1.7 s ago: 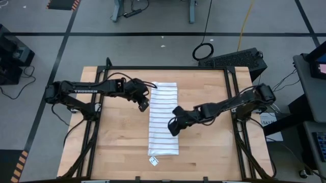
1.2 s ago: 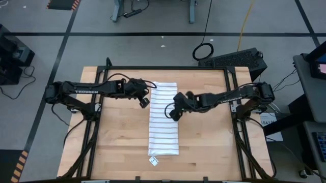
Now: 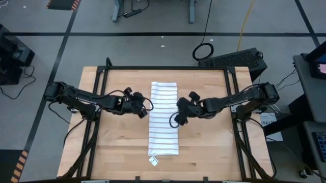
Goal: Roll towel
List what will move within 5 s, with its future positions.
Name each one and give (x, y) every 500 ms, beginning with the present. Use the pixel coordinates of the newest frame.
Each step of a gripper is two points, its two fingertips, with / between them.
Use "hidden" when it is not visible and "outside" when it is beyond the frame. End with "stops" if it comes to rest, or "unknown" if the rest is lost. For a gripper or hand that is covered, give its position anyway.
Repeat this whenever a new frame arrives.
robot's left gripper: (144, 97)/(145, 99) (148, 88)/(151, 92) (146, 81)/(149, 85) (145, 78)/(150, 84) (149, 78)/(155, 85) (148, 80)/(154, 86) (149, 84)/(154, 90) (147, 81)/(153, 87) (148, 82)/(154, 87) (148, 82)/(155, 86) (151, 83)/(157, 87)
robot's right gripper: (178, 105)/(178, 105) (174, 91)/(174, 91) (179, 87)/(179, 87) (176, 88)/(180, 84) (174, 89)/(179, 85) (173, 87)/(178, 84) stops

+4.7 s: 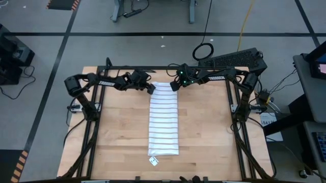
robot's left gripper: (149, 84)/(156, 88) (149, 83)/(155, 88) (149, 85)/(155, 90) (148, 91)/(153, 98) (149, 123)/(146, 133) (147, 129)/(143, 139) (148, 142)/(142, 152) (152, 149)/(146, 157) (154, 149)/(148, 155) (153, 150)/(149, 153) (152, 152)/(151, 152)
robot's right gripper: (172, 86)/(178, 83) (172, 85)/(178, 82) (172, 84)/(178, 81) (172, 93)/(177, 87) (175, 120)/(176, 111) (176, 138)/(175, 128) (180, 152)/(176, 143) (176, 159)/(173, 149) (176, 160)/(174, 149) (175, 159)/(173, 148) (175, 157)/(174, 147)

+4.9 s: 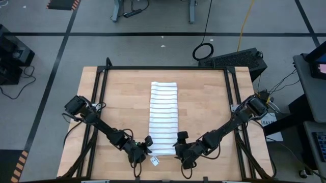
robot's right gripper: (175, 157)/(173, 147) (180, 158)/(177, 150) (179, 153)/(177, 147) (176, 155)/(175, 151) (176, 154)/(176, 154) (177, 158)/(176, 154) (187, 154)/(182, 146) (181, 156)/(176, 150) (179, 158)/(174, 152) (177, 156)/(174, 153) (175, 152)/(175, 152)

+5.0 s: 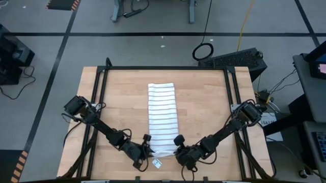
robot's left gripper: (155, 154)/(154, 156) (152, 151)/(148, 160) (154, 149)/(151, 158) (155, 152)/(153, 157) (155, 152)/(155, 153) (152, 161)/(152, 161) (150, 152)/(150, 153) (150, 153)/(150, 154) (152, 151)/(152, 152) stops
robot's right gripper: (175, 152)/(175, 152) (174, 151)/(174, 151) (174, 151)/(174, 151) (174, 151)/(174, 151) (173, 151)/(173, 151) (174, 159)/(174, 159) (170, 151)/(170, 151) (169, 149)/(169, 148) (168, 150)/(166, 140) (161, 158)/(161, 146) (153, 154)/(154, 144)

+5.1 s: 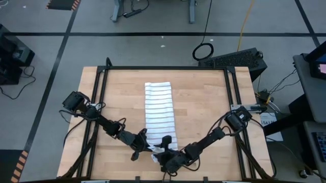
robot's left gripper: (153, 150)/(152, 151) (153, 149)/(152, 153) (148, 149)/(145, 160) (147, 147)/(145, 158) (146, 145)/(143, 157) (147, 140)/(145, 152) (148, 139)/(148, 154) (149, 138)/(149, 152) (150, 140)/(150, 150) (150, 143)/(149, 148) (149, 143)/(149, 150)
robot's right gripper: (153, 153)/(154, 144) (153, 149)/(154, 148) (153, 148)/(153, 148) (152, 148)/(152, 147) (152, 147)/(152, 147) (152, 147)/(152, 147) (152, 146)/(152, 146) (151, 145)/(151, 145) stops

